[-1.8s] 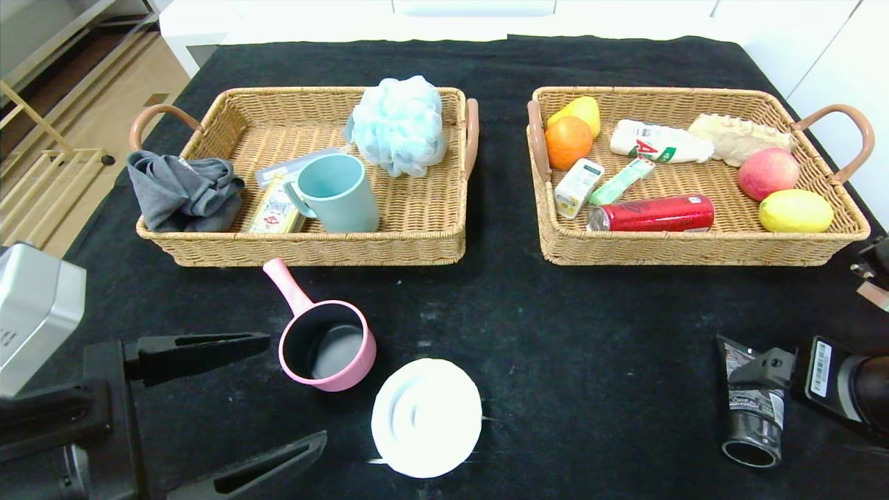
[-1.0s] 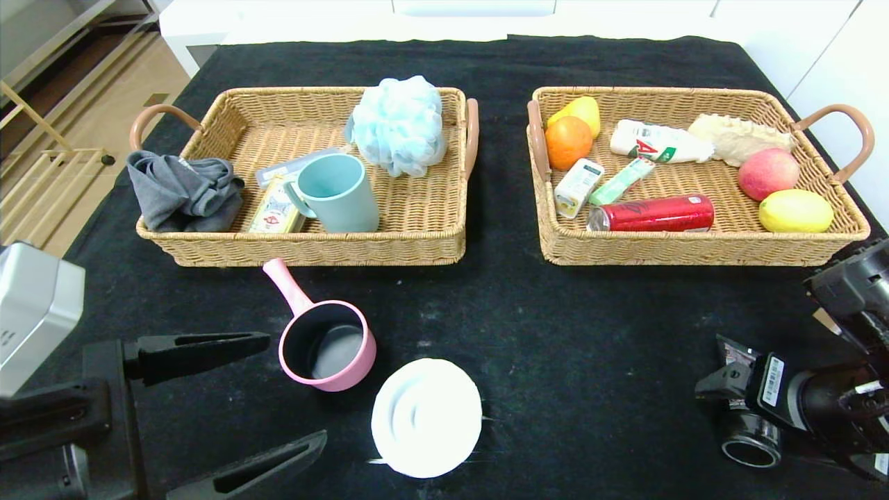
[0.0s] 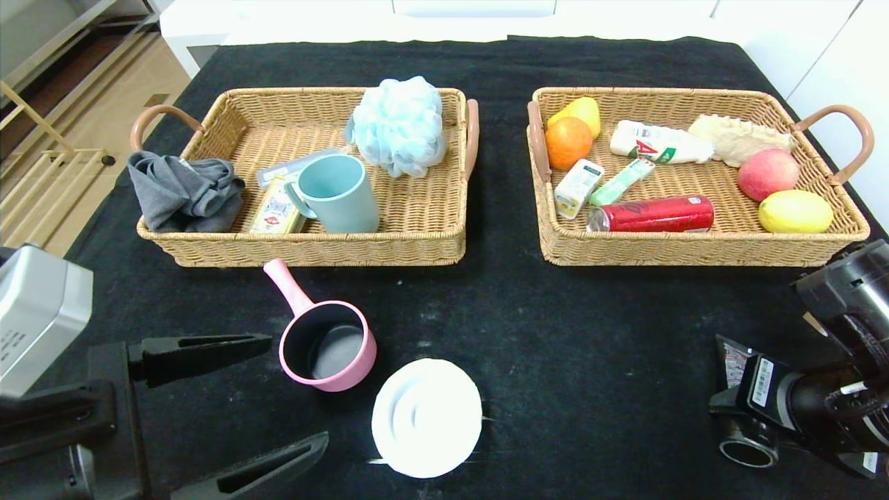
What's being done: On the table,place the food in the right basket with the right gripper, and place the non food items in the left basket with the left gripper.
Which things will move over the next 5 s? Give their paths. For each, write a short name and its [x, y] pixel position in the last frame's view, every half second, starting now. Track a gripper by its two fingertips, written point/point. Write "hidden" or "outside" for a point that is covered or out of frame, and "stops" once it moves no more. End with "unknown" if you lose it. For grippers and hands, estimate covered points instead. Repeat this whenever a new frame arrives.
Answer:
black cosmetic tube: [750, 399] [742, 388] [724, 374] [645, 337] [570, 302] [520, 286] [502, 286] [495, 289] [488, 303] stops
right gripper: [765, 408]/[708, 406] [758, 401]/[702, 398] [742, 390]/[686, 387] [668, 354]/[612, 355] [592, 319]/[541, 319] [543, 303]/[495, 303] [525, 302]/[478, 302] [519, 305]/[473, 305] [524, 307]/[460, 307] [522, 308]/[452, 305] [521, 319]/[468, 322]

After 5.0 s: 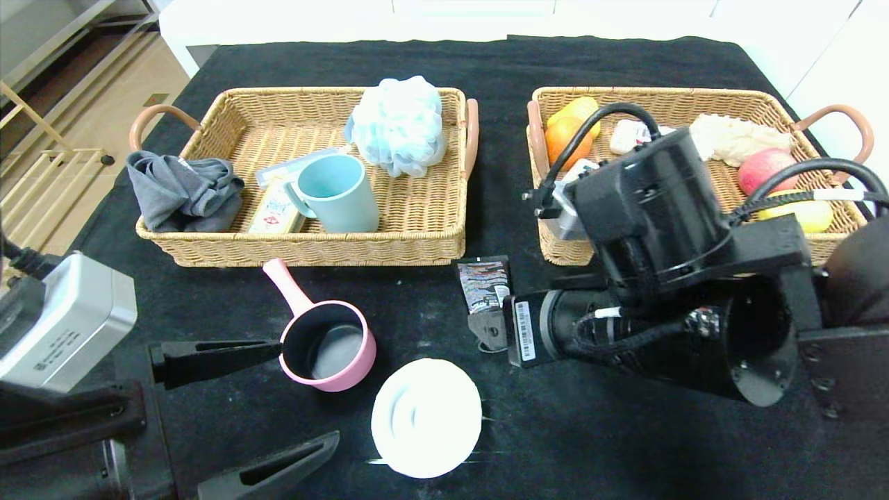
left gripper: [283, 346]/[340, 436] [280, 339]/[338, 420] [277, 333]/[335, 404] [268, 325]/[333, 392] [263, 323]/[328, 381] [272, 334]/[320, 367] [281, 346]/[312, 353] [290, 347]/[322, 348] [293, 350]/[331, 349] [295, 353]/[337, 351] [300, 357]/[343, 351]
right gripper: [521, 319]/[468, 322] [583, 321]/[542, 361] [646, 322]/[615, 400] [666, 324]/[639, 412] [675, 326]/[649, 418] [671, 330]/[645, 423] [667, 334]/[641, 428] [663, 336]/[638, 430] [661, 338]/[636, 434] [660, 341]/[635, 438] [656, 347]/[632, 446]

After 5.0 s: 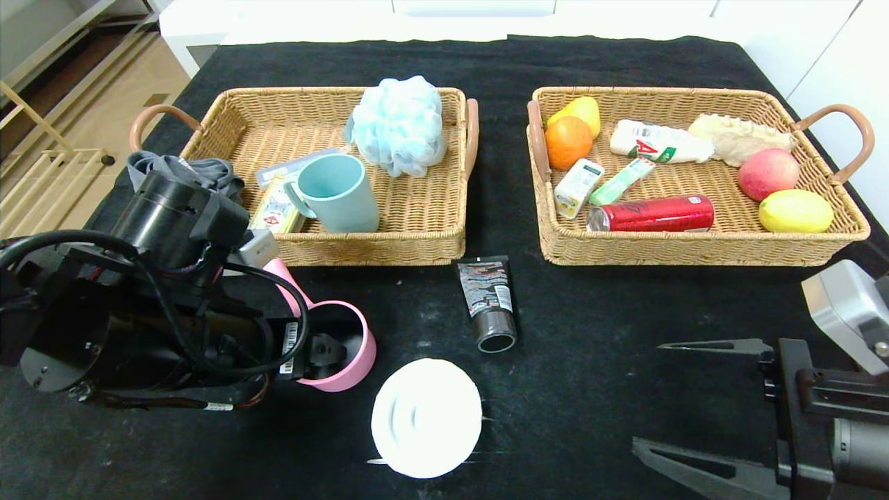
pink saucepan: [324, 337] [324, 338] [328, 349] [328, 349] [322, 343] [294, 308] [244, 232] [194, 156] [204, 157] [218, 163] [232, 169]
left gripper: [300, 357]/[343, 351] [303, 356]/[327, 353] [308, 360]/[314, 360] [308, 360]/[314, 360] [303, 356]/[309, 356] [279, 324]/[284, 324] [231, 246]/[237, 244] [184, 168]/[189, 165] [199, 161]/[205, 157] [219, 160]/[226, 153] [239, 158]/[246, 150]
right gripper: [656, 347]/[632, 446] [653, 350]/[629, 450] [650, 349]/[625, 447] [647, 353]/[622, 452] [646, 355]/[624, 459] [650, 353]/[629, 465] [658, 346]/[638, 459] [666, 339]/[647, 453] [668, 335]/[647, 444] [670, 332]/[646, 435] [671, 328]/[646, 426]

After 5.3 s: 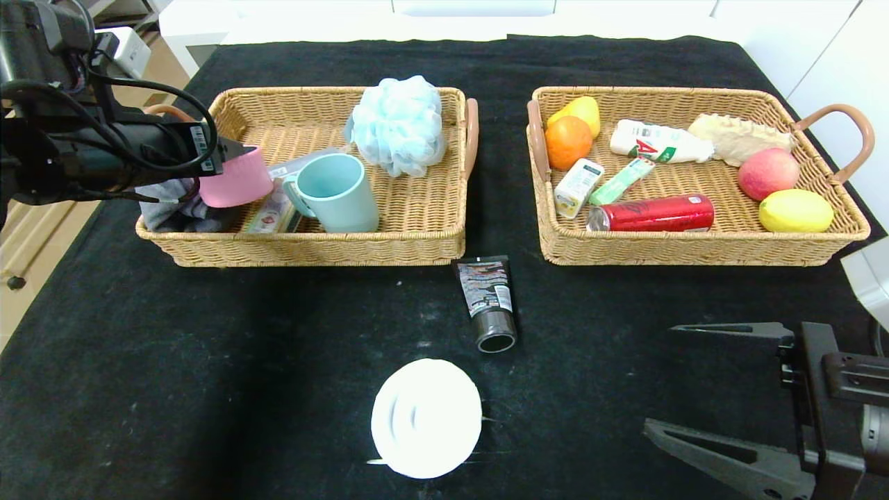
left gripper: [233, 169]/[256, 147] [233, 175]/[261, 149] [285, 189]/[314, 167] [324, 289]/[354, 278] [352, 346]/[384, 340] [379, 399]/[413, 399] [388, 413]/[429, 417] [392, 418]/[431, 425] [396, 423]/[421, 428] [399, 427]/[410, 430] [400, 428]/[408, 431]
right gripper: [668, 328]/[643, 426] [673, 328]/[648, 430] [678, 326]/[656, 433] [679, 329]/[658, 439] stops

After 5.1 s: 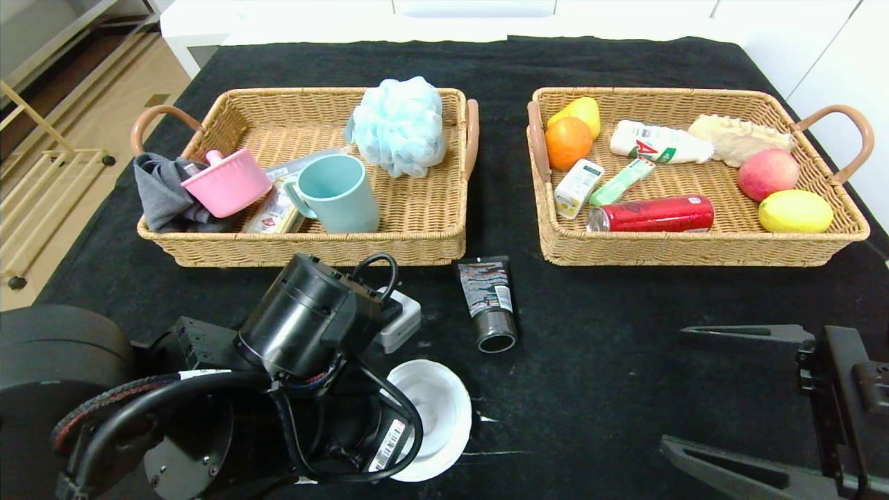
white bowl: [418, 421] [412, 423] [395, 365] [367, 302] [317, 236] [273, 177] [250, 131] [263, 110] [274, 100] [298, 114] [324, 131]
left gripper: [400, 428]/[408, 431] [395, 428]/[403, 431] [378, 366]/[387, 366] [351, 302]/[359, 299] [302, 242]/[310, 238] [259, 186]/[266, 182] [236, 142]/[242, 138] [249, 119]/[256, 115] [261, 110]/[268, 104] [273, 124]/[286, 112] [284, 141]/[306, 123]
right gripper: [681, 329]/[661, 443] [679, 330]/[661, 444] [676, 336]/[660, 455] [673, 341]/[658, 464] [673, 343]/[658, 468] [673, 345]/[659, 473] [669, 348]/[656, 480] [668, 350]/[656, 481] [667, 354]/[654, 485] stops

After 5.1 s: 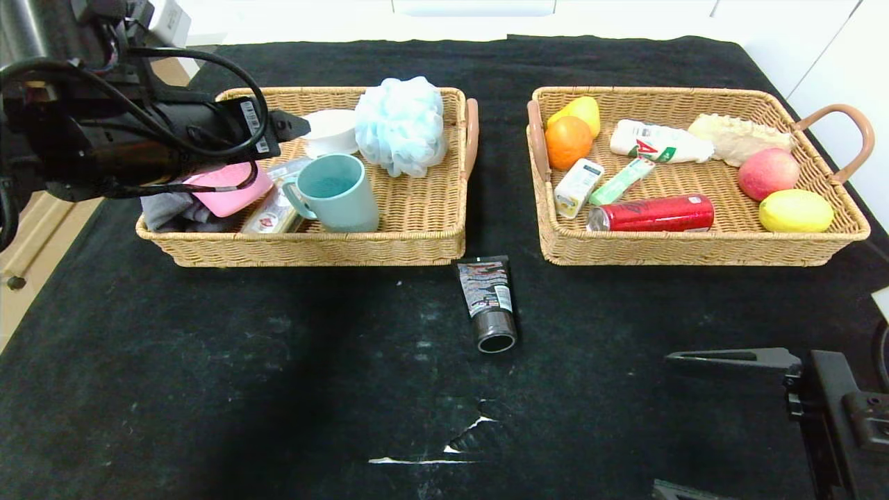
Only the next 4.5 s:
left gripper: [288, 146]/[311, 126] [343, 179]/[372, 161] [407, 223]/[443, 209] [456, 275]/[501, 264] [464, 295]/[516, 291] [470, 313]/[528, 315] [471, 314]/[523, 318] [474, 312]/[513, 315] stops
right gripper: [664, 357]/[653, 489] [671, 354]/[660, 490] [692, 345]/[688, 490] [707, 339]/[703, 487] [714, 333]/[711, 482] [718, 329]/[715, 478] [718, 331]/[713, 480] [714, 337]/[709, 486] [709, 338]/[704, 486] [707, 339]/[702, 486]

